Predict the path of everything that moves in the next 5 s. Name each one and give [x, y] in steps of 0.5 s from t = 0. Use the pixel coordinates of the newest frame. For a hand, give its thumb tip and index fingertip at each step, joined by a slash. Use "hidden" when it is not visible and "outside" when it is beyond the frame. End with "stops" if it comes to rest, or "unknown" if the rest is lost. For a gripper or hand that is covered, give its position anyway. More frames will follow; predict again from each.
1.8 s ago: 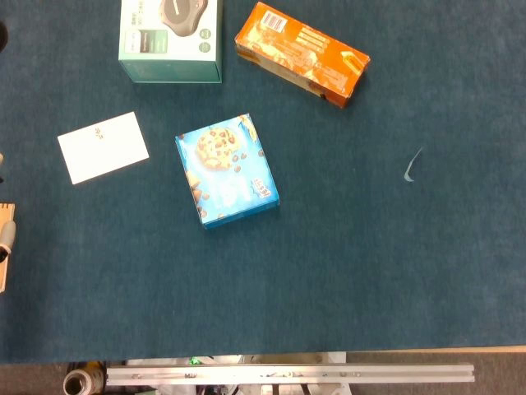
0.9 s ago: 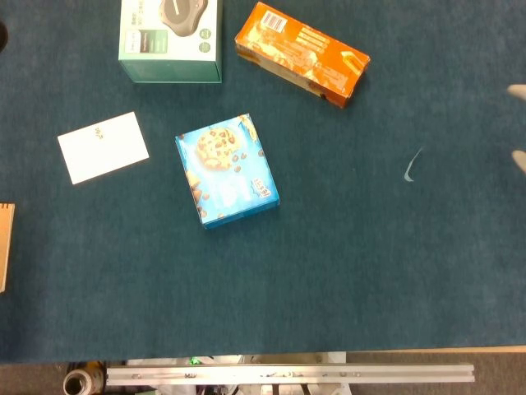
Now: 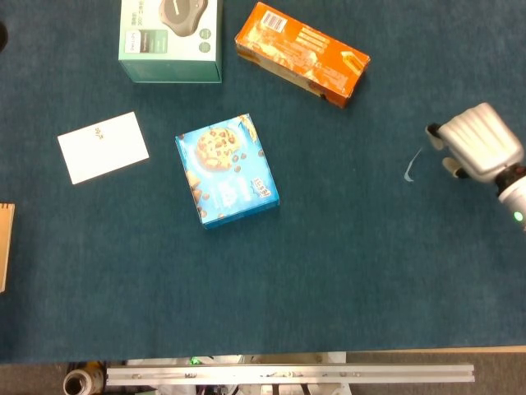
light blue sticky note: [412, 165] [412, 165] [412, 165] [411, 164] [405, 163] [366, 160] [302, 166] [262, 174] [248, 173] [245, 170] [244, 170]
right robot hand: [445, 161]/[440, 147] [422, 168]/[416, 156] [415, 171]/[408, 160] [413, 167]/[408, 160] [407, 163]/[403, 158] [367, 159]/[364, 154] [302, 165]/[299, 160] [262, 175]/[259, 170] [250, 173]/[247, 167] [256, 160]/[248, 148] [333, 132]/[325, 116]

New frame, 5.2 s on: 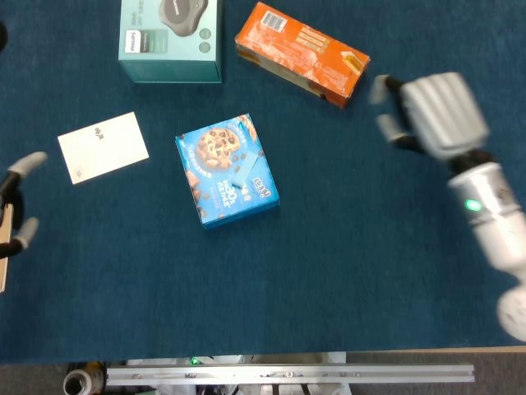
left robot hand: [35, 220]/[44, 156] [103, 203]/[133, 157] [163, 209]/[202, 172] [192, 207]/[231, 174] [206, 209]/[244, 180] [206, 213]/[244, 187] [206, 214]/[243, 190] [203, 215]/[240, 190] [199, 214]/[236, 188] [198, 217]/[234, 191] [200, 218]/[237, 193]
right robot hand: [381, 118]/[375, 101] [496, 118]/[488, 106] [515, 130]/[509, 119] [524, 133]/[519, 123] [524, 136]/[522, 123] outside outside outside outside outside outside

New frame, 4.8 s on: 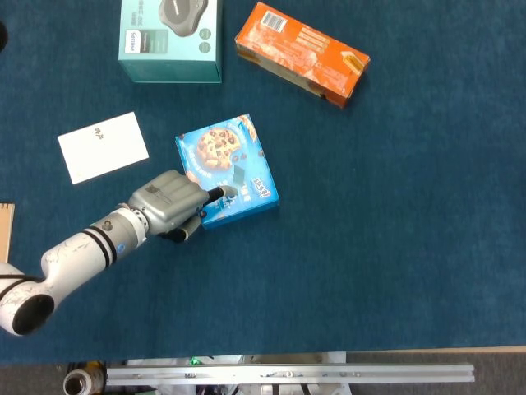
left robot hand: [199, 218]/[236, 193] [201, 217]/[238, 193] [204, 215]/[241, 191] [207, 211]/[243, 187] [206, 209]/[241, 183] [204, 211]/[240, 185] [201, 215]/[237, 191] [202, 216]/[238, 193] [205, 218]/[242, 196] [186, 203]/[221, 172] [118, 189]/[136, 136]

